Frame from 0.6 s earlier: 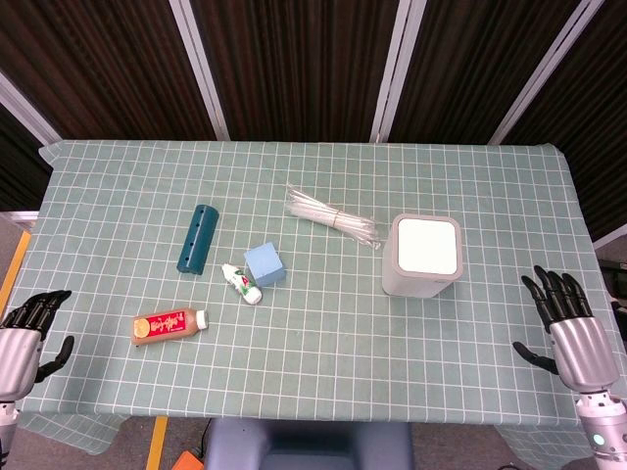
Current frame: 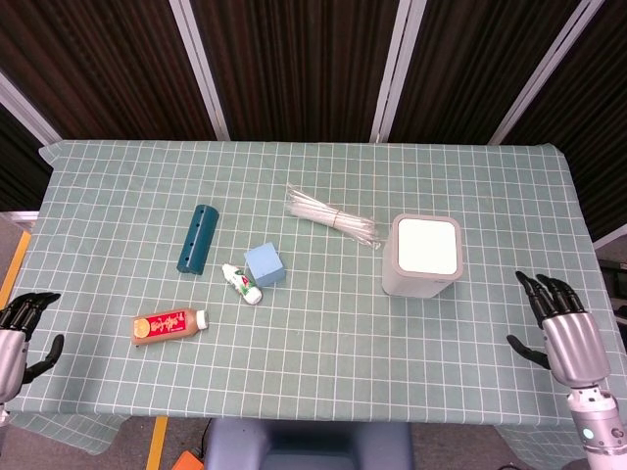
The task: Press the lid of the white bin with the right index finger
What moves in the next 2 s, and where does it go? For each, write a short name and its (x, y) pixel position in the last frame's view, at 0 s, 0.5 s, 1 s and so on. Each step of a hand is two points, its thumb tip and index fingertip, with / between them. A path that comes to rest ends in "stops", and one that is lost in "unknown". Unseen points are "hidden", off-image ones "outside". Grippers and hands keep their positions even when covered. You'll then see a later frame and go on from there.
left robot hand: (61, 336)/(59, 296) (51, 339)/(50, 300) stops
right robot hand: (508, 338)/(517, 273) (497, 308)/(485, 261) (473, 297)/(457, 254) (461, 297)/(443, 255) (456, 298)/(437, 255)

